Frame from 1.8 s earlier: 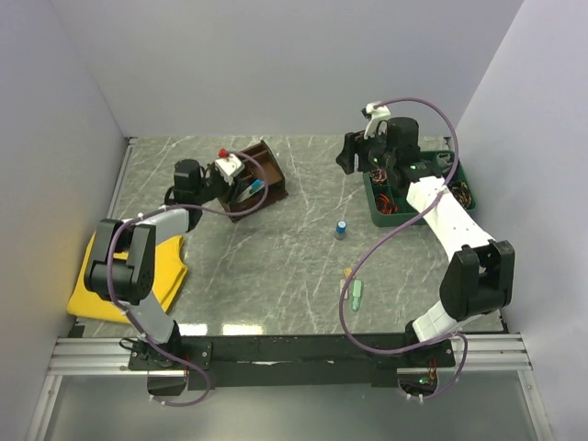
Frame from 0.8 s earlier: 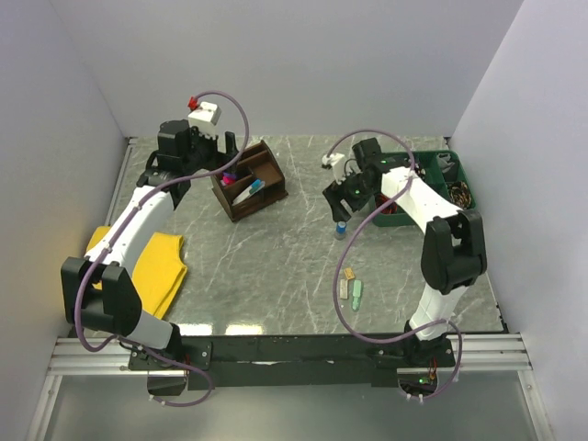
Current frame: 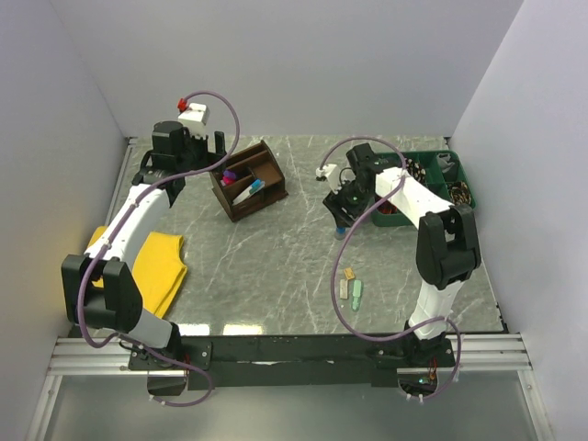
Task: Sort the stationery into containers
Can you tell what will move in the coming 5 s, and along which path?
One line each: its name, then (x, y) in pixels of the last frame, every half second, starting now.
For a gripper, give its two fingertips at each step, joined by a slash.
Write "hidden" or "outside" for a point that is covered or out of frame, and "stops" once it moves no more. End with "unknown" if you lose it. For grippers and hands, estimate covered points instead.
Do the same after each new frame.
small blue bottle with white cap: (341, 230) (341, 230) (341, 230) (311, 190) (282, 174) (268, 168) (268, 169) hidden (266, 163) stops
robot's left gripper: (197, 150)/(227, 155) (197, 150)/(227, 155) (197, 150)/(227, 155) (189, 155)/(220, 160) (169, 158)/(201, 159) (170, 155)/(201, 156) (170, 156)/(201, 158) (172, 157)/(203, 158) (171, 156)/(202, 157) (170, 140)/(202, 142) (176, 161)/(208, 163)
robot's right gripper: (339, 227)/(348, 214) (337, 230)/(344, 218) (338, 228)/(342, 222) (311, 173)/(315, 165) (281, 173)/(285, 166) (267, 168)/(271, 160) (266, 170)/(270, 163) (259, 167)/(269, 149) (264, 169)/(276, 151) (337, 228)/(356, 221) (357, 282)/(372, 283)

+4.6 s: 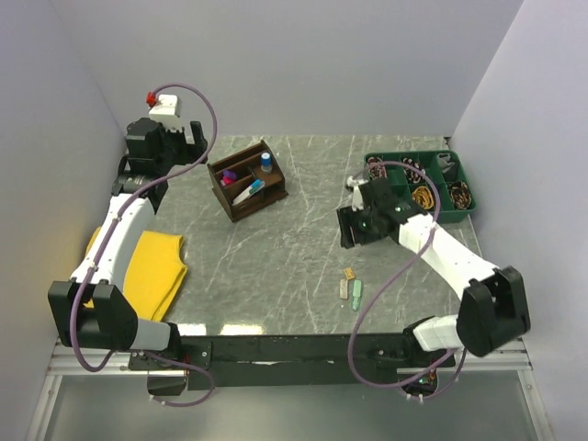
mint green highlighter: (356, 295) (356, 295) (356, 295) (356, 295) (342, 244) (304, 217) (283, 188) (279, 197) (276, 202) (269, 196) (268, 195)
robot's left gripper: (174, 140)/(206, 142) (175, 164)/(207, 166) (170, 166)/(203, 167) (165, 171)/(197, 169) (165, 169)/(198, 170) (152, 158)/(185, 158) (149, 157)/(182, 156) (148, 154)/(182, 154) (150, 162)/(183, 162) stops
robot's right gripper: (342, 243)/(361, 238) (354, 287)/(370, 288) (353, 304)/(368, 306) (354, 303)/(361, 304) (350, 264)/(351, 264) (313, 230)/(316, 227) (290, 199)/(294, 196) (287, 210)/(291, 207) (284, 212)/(288, 210) (275, 207)/(279, 205) (273, 202)/(277, 200)

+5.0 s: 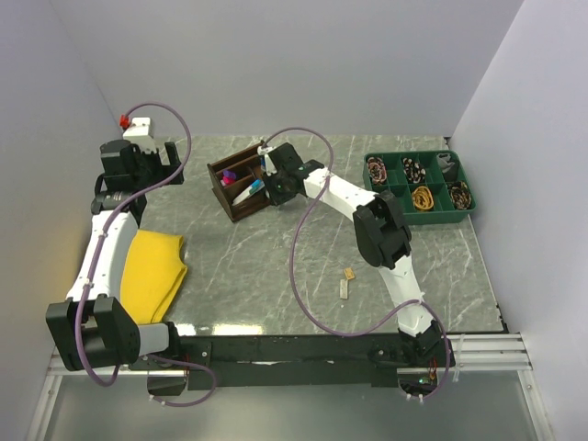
robot's right gripper: (273, 203)/(277, 201) (270, 198)/(274, 196) (269, 196)/(273, 194) (269, 201)/(278, 197) (273, 201)/(279, 198) (278, 205)/(278, 205) (277, 206)/(277, 206) (276, 205)/(276, 205) (272, 199)/(272, 199) (305, 233)/(319, 225) (338, 291)/(359, 288)

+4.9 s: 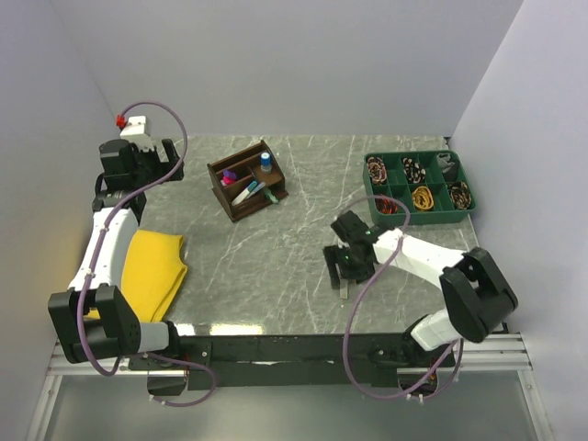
robot's left gripper: (151, 164)/(183, 162) (158, 176)/(188, 174) (158, 177)/(188, 175) (158, 178)/(189, 176) (159, 180)/(189, 178) (159, 181)/(189, 179) (152, 182)/(184, 179) (140, 172)/(173, 170) stops
robot's right gripper: (333, 286)/(356, 281) (342, 297)/(357, 297) (332, 287)/(347, 287) (333, 283)/(337, 284) (331, 286)/(339, 286) (334, 287)/(337, 287) (310, 237)/(312, 235) (287, 203)/(289, 202) (285, 203)/(287, 201) stops

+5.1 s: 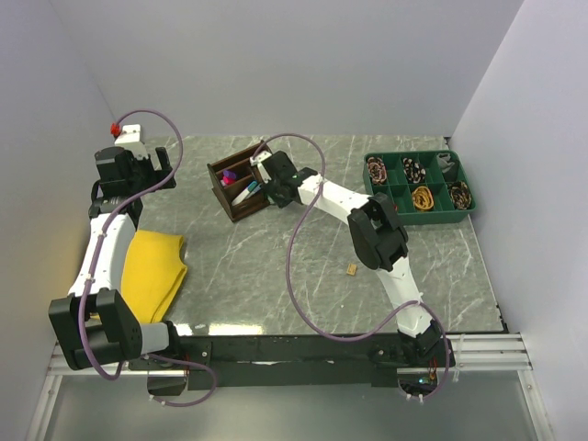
robot's right gripper: (281, 201)/(283, 199) (277, 198)/(279, 196) (274, 201)/(279, 196) (277, 205)/(283, 200) (279, 204)/(279, 204) (276, 201)/(276, 201) (277, 201)/(277, 201) (277, 194)/(277, 194) (276, 194)/(276, 194) (290, 216)/(301, 207) (353, 262)/(363, 251)

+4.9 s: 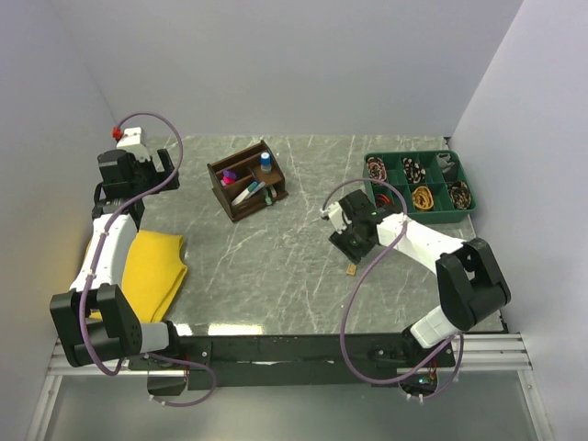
robot's right gripper: (351, 260)/(361, 249) (345, 260)/(361, 256) (346, 272)/(361, 271) (347, 274)/(360, 273) (350, 272)/(356, 272) (318, 227)/(323, 225) (292, 198)/(296, 196) (274, 203)/(278, 200) (275, 203)/(279, 200) (268, 198)/(272, 195) (268, 195)/(273, 191)

